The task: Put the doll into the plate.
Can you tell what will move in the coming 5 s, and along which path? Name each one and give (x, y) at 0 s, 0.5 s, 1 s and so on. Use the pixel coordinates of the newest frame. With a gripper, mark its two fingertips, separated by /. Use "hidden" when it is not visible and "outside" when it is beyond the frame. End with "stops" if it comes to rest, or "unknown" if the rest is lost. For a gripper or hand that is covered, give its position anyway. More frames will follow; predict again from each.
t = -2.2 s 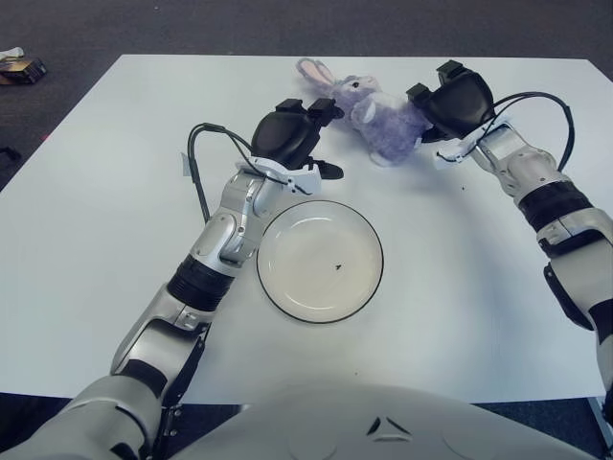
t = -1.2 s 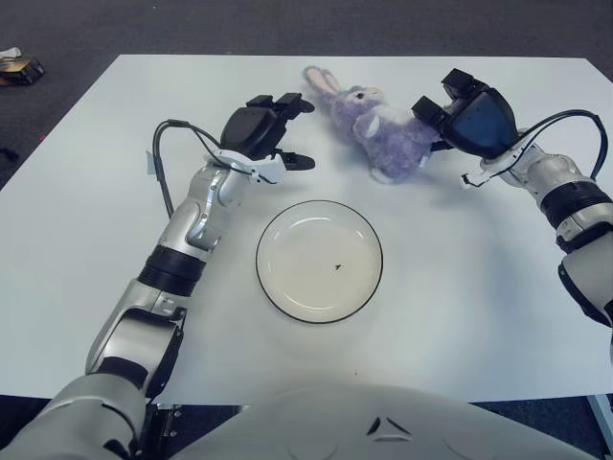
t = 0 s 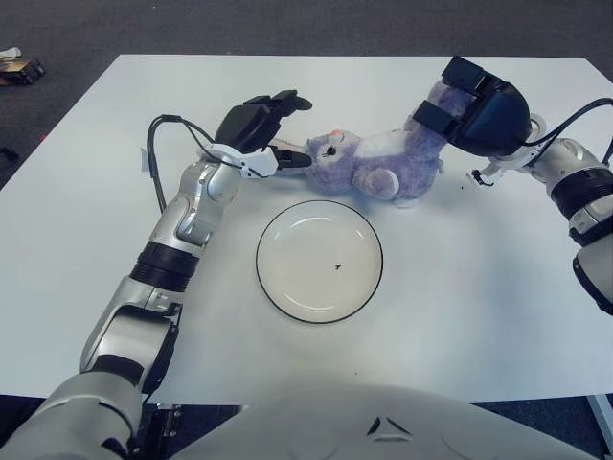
left gripper: (310, 161)/(311, 105) (312, 166)/(317, 105) (322, 176)/(337, 110) (330, 174)/(347, 105) (344, 164)/(355, 89) (348, 159)/(350, 86) (348, 160)/(347, 92) (348, 161)/(349, 94) (345, 164)/(352, 100) (335, 176)/(356, 117) (329, 182)/(358, 128)
right gripper: (441, 138)/(417, 121) (441, 141)/(418, 126) (440, 142)/(416, 126) (439, 142)/(415, 127) (435, 143)/(409, 130) (434, 145)/(408, 132) (435, 147)/(409, 135) (436, 148)/(411, 135) (438, 147)/(412, 134) (440, 145)/(415, 133) (442, 143)/(416, 131)

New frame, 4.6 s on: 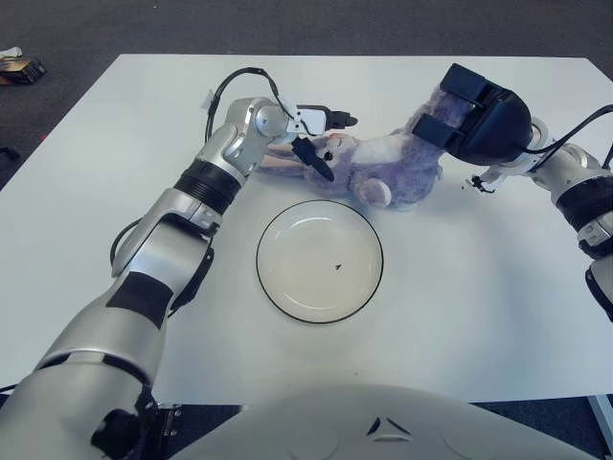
purple plush rabbit: (379, 160) (379, 160) (380, 161) (382, 162) (385, 162) (386, 161) (387, 157) stops
left gripper: (332, 179)/(357, 121) (328, 183)/(358, 129) (325, 185)/(361, 135) (325, 185)/(364, 138) (331, 187)/(369, 139) (345, 194)/(368, 134) (358, 196)/(370, 129) (360, 196)/(373, 127) (360, 196)/(371, 137) (361, 195)/(370, 141) (360, 191)/(368, 141)
right gripper: (441, 145)/(416, 132) (443, 143)/(417, 130) (444, 140)/(418, 129) (444, 138)/(419, 127) (447, 133)/(419, 123) (452, 122)/(421, 118) (455, 112)/(423, 114) (458, 102)/(426, 107) (458, 97)/(428, 103) (458, 94)/(432, 98) (458, 93)/(435, 95)

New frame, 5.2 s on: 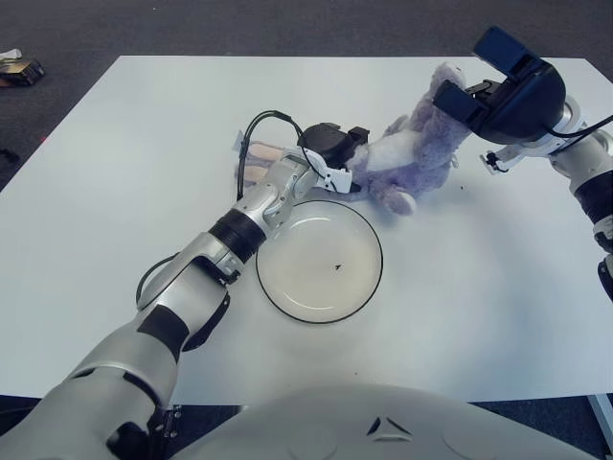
purple plush rabbit: (389, 154) (389, 153) (383, 153) (375, 151) (363, 151) (355, 151) (351, 149) (349, 152) (348, 158) (346, 165) (340, 182)
left gripper: (360, 189)/(367, 140) (361, 188)/(366, 139) (357, 186)/(362, 137) (351, 184)/(356, 135) (335, 183)/(343, 133) (322, 181)/(332, 131) (314, 177)/(326, 125) (309, 179)/(324, 124) (304, 186)/(321, 129) (299, 194)/(319, 135) (290, 209)/(314, 149)
right gripper: (459, 93)/(436, 95) (459, 93)/(436, 95) (459, 93)/(437, 95) (460, 94)/(438, 95) (455, 92)/(446, 81) (451, 86)/(460, 62) (457, 78)/(483, 42) (464, 92)/(490, 52) (466, 100)/(492, 52) (468, 108)/(494, 53) (471, 114)/(497, 53)

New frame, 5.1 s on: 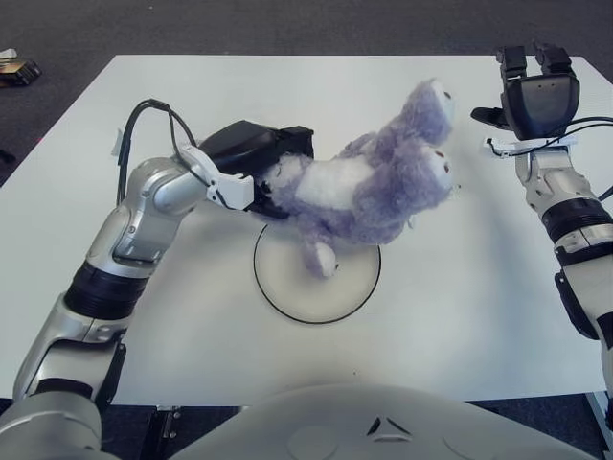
purple plush rabbit: (338, 189) (337, 207) (334, 217) (329, 218) (329, 225) (330, 245) (330, 256) (334, 246) (339, 235) stops
left gripper: (287, 215)/(312, 154) (282, 229)/(308, 166) (278, 235)/(307, 173) (272, 237)/(303, 177) (267, 242)/(302, 181) (260, 245)/(306, 183) (256, 244)/(314, 172) (258, 237)/(320, 146) (259, 206)/(304, 116) (256, 151)/(270, 82) (255, 127)/(254, 80)
right gripper: (471, 114)/(498, 54) (473, 117)/(499, 57) (478, 120)/(503, 61) (480, 122)/(504, 64) (480, 123)/(503, 65) (480, 123)/(503, 65) (480, 124)/(502, 67) (479, 126)/(501, 69) (477, 127)/(498, 71) (462, 125)/(484, 71) (442, 119)/(465, 71)

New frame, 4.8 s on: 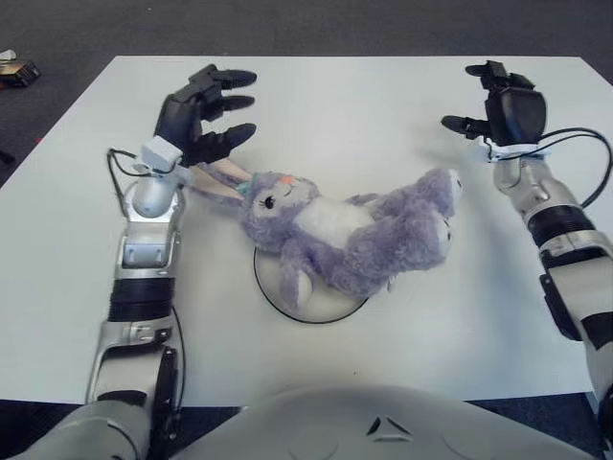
left gripper: (255, 127)/(256, 78) (254, 125)/(252, 84) (254, 123)/(249, 90) (254, 126)/(247, 97) (257, 129)/(251, 101) (260, 135)/(254, 107) (263, 142)/(256, 115) (263, 147)/(254, 119) (266, 156)/(256, 128) (264, 162)/(254, 133) (265, 169)/(258, 140)
right gripper: (442, 121)/(466, 69) (442, 117)/(462, 75) (442, 113)/(458, 80) (440, 118)/(456, 89) (442, 132)/(458, 103) (440, 150)/(452, 123) (436, 162)/(444, 134) (438, 164)/(445, 136) (445, 169)/(449, 144) (447, 173)/(448, 151) (448, 174)/(448, 153)

